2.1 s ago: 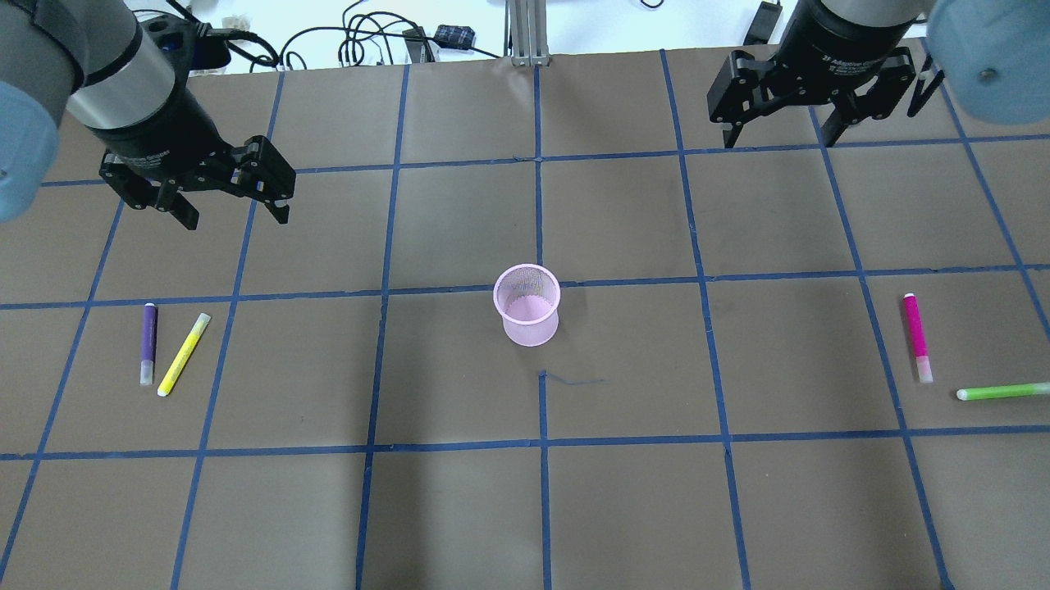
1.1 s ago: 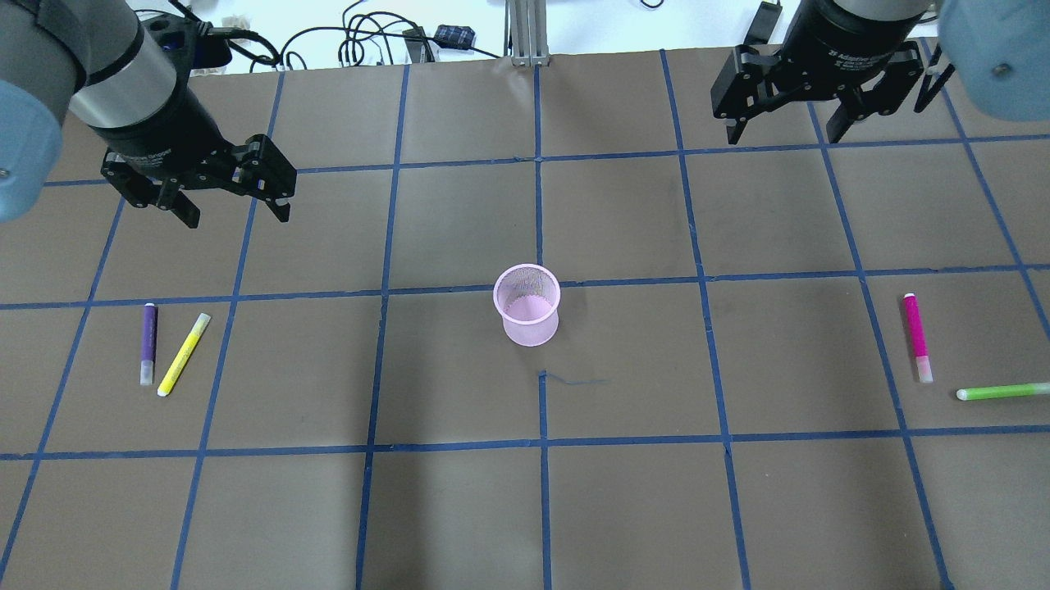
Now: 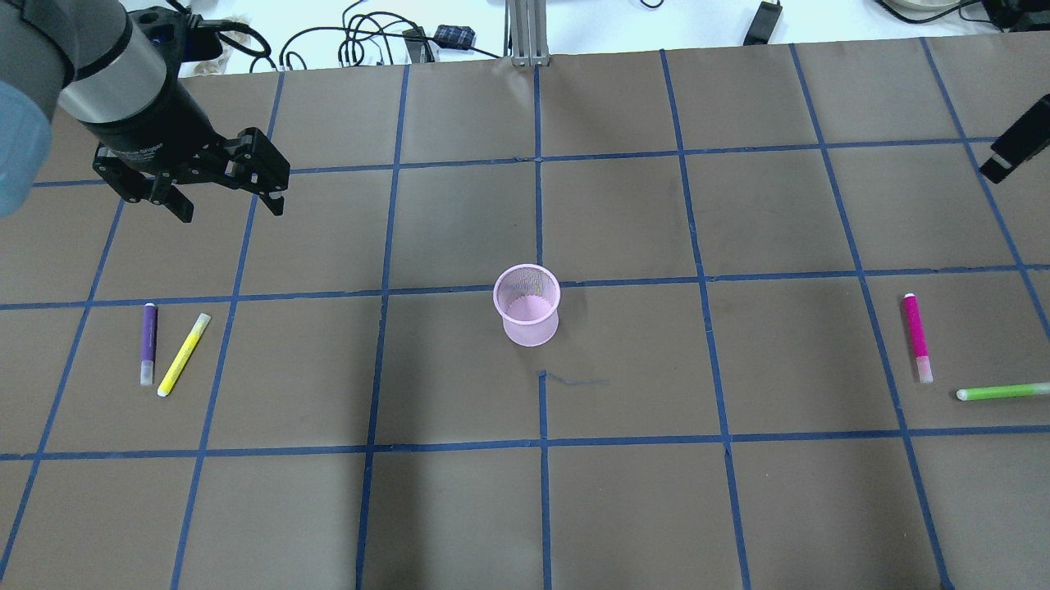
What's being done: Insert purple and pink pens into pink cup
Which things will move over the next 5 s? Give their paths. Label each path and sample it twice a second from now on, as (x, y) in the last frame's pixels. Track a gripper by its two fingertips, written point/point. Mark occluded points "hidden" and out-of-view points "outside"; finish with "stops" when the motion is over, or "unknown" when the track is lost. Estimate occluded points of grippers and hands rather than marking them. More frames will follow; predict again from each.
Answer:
purple pen: (148, 344) (148, 344) (148, 344) (148, 344) (148, 344) (149, 344) (153, 344) (157, 344) (158, 344) (128, 320) (88, 282)
pink pen: (917, 338) (917, 338) (917, 338) (917, 338) (917, 338) (903, 324) (861, 285) (820, 246) (724, 220) (604, 246) (559, 276)
yellow pen: (184, 354) (184, 354) (184, 354) (184, 354) (184, 354) (186, 354) (191, 355) (196, 355) (206, 356) stops
robot's left gripper: (195, 216)/(277, 209) (131, 210)/(211, 194) (41, 246)/(114, 220) (62, 278)/(126, 256) (97, 298)/(155, 278) (121, 312)/(173, 294) (137, 316)/(171, 304) (144, 317)/(168, 309) (153, 319)/(164, 316) (126, 296)/(137, 293) (78, 249)/(91, 246)
robot's right gripper: (989, 174)/outside (976, 211)/(1041, 191) (936, 252)/(1004, 256) (901, 286)/(963, 299) (888, 303)/(939, 314) (897, 309)/(923, 315) (901, 293)/(912, 297) (845, 236)/(857, 240) (737, 191)/(749, 197) (617, 216)/(627, 224) (582, 249)/(590, 257)

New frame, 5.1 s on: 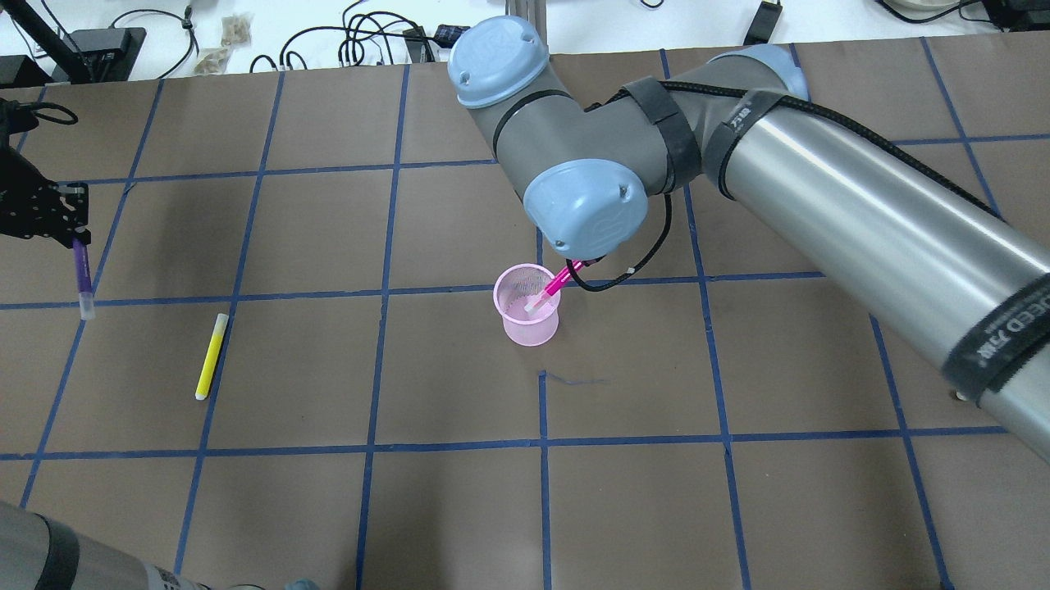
purple pen: (82, 275) (117, 221) (146, 194) (194, 182) (241, 170) (316, 168) (381, 188) (475, 231) (492, 245) (503, 259) (507, 277)
pink pen: (558, 280) (555, 265) (547, 271) (537, 280) (527, 290) stops
robot's left gripper: (75, 242)/(88, 239) (112, 182)/(125, 179) (134, 152)/(148, 149) (176, 138)/(189, 135) (219, 127)/(232, 124) (296, 126)/(308, 122) (399, 162)/(412, 156) (447, 193)/(458, 187) (461, 206)/(471, 200) (475, 223)/(485, 217) (476, 236)/(497, 224)
robot's right gripper: (584, 251)/(592, 259) (580, 241)/(585, 250) (564, 256)/(568, 266) (561, 266)/(566, 276) (571, 237)/(592, 278) (665, 184)/(712, 228) (752, 173)/(837, 203) (725, 172)/(818, 173) (736, 151)/(825, 143) (727, 147)/(815, 146) (723, 172)/(811, 174)

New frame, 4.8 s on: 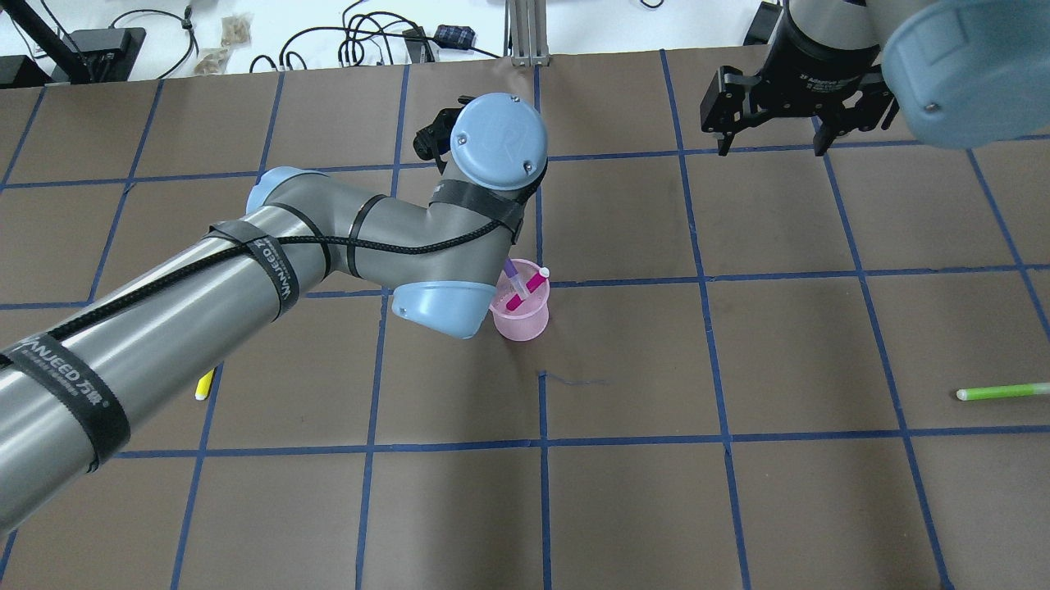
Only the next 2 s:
purple pen: (509, 267) (505, 288) stops
robot's left gripper: (479, 233)/(490, 226) (466, 236)/(512, 209) (416, 201)/(476, 173) (314, 166)/(386, 144) (270, 179)/(350, 178)

